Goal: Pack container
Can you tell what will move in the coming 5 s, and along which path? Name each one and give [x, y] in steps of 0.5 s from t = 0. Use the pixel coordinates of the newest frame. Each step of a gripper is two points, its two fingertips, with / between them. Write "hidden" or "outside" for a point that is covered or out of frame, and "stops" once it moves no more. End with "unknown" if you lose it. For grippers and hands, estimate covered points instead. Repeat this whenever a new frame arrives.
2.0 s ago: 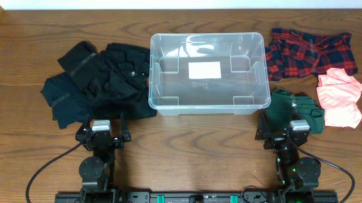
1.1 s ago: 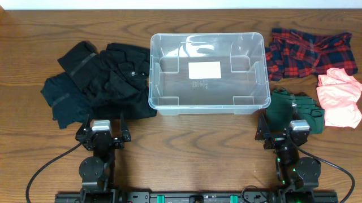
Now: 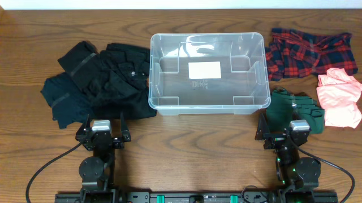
robot's left gripper: [90, 115]/[121, 113] [91, 116]/[122, 114] [63, 100]/[101, 95] [72, 59]/[109, 60] [98, 62]/[128, 64] [87, 75]/[118, 76] [84, 81]/[113, 81] [91, 82]/[117, 84] [86, 80]/[112, 84] [88, 79]/[113, 85] [94, 83]/[117, 88]

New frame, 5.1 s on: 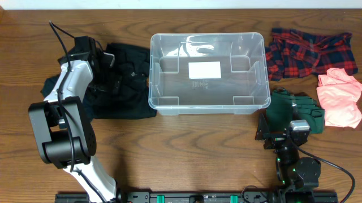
large black garment: [122, 82] [122, 81] [121, 79] [110, 54] [119, 35] [164, 45] [189, 52] [197, 55] [196, 65] [194, 74] [188, 79]
robot's left gripper: [95, 83]/[117, 88] [104, 86]/[110, 87] [105, 84]/[107, 84] [89, 58]/[91, 58] [97, 18]/[99, 17] [155, 43]/[157, 43] [176, 56]/[177, 56] [187, 53]/[188, 53] [182, 66]/[184, 66] [179, 73]/[180, 73] [163, 70]/[183, 70]

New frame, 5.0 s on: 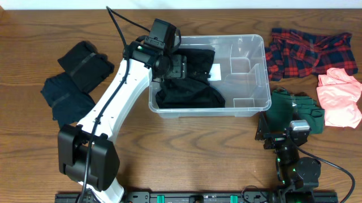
robot's left gripper: [162, 68]/[182, 69] [165, 56]/[165, 57] [140, 55]/[140, 55] [169, 77]/[170, 77] [179, 93]/[180, 93] [174, 99]/[175, 99] [145, 40]/[145, 40] [77, 39]/[95, 32] [80, 53]/[104, 44] [83, 54]/[104, 43] [82, 62]/[103, 52]

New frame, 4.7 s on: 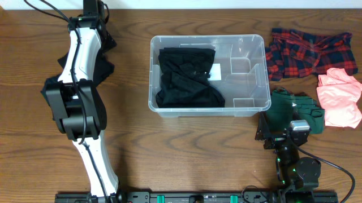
black taped clothing bundle: [85, 66] [85, 66] [85, 66] [85, 66] [85, 66] [97, 54] [108, 42] [130, 34] [194, 43] [221, 53] [224, 64]
robot's left gripper: [81, 57]/[102, 46] [83, 65]/[104, 54] [86, 72]/[106, 62] [86, 72]/[106, 63] [89, 73]/[101, 67] [94, 68]/[95, 68] [83, 41]/[84, 41] [142, 32]/[144, 32] [195, 48]/[196, 49] [215, 57]/[215, 58] [222, 59]/[222, 60]

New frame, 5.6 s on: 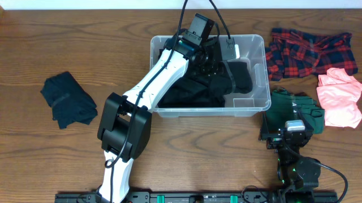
navy taped clothing bundle: [68, 100] [68, 100] [68, 100] [68, 100] [68, 100] [68, 100] [72, 82] [123, 50] [175, 49] [208, 73] [221, 89]
robot's left gripper: [222, 50]/[225, 69] [172, 2]/[192, 22] [52, 50]/[84, 45] [46, 89]/[72, 76] [66, 103]/[86, 89] [75, 99]/[78, 98] [74, 90]/[75, 90] [118, 48]/[119, 48] [185, 64]/[185, 65] [210, 78]/[210, 79] [214, 84]/[220, 94]

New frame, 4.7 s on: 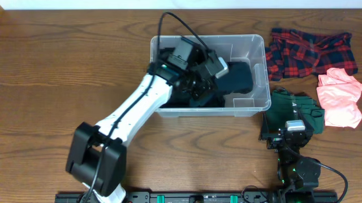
navy taped clothing bundle: [221, 83] [222, 93] stops
robot's left gripper: [215, 87]/[216, 88] [215, 79]/[223, 97] [211, 63]/[212, 64] [124, 38]/[131, 39] outside/[12, 65] outside stops
robot's right gripper: [264, 114]/[297, 111] [264, 114]/[297, 111] [264, 114]/[297, 111] [264, 114]/[297, 111] [264, 114]/[297, 111] [264, 114]/[297, 111] [272, 106]/[308, 105] [270, 46]/[306, 42] [235, 30]/[259, 24] [220, 66]/[220, 66] [215, 80]/[215, 80]

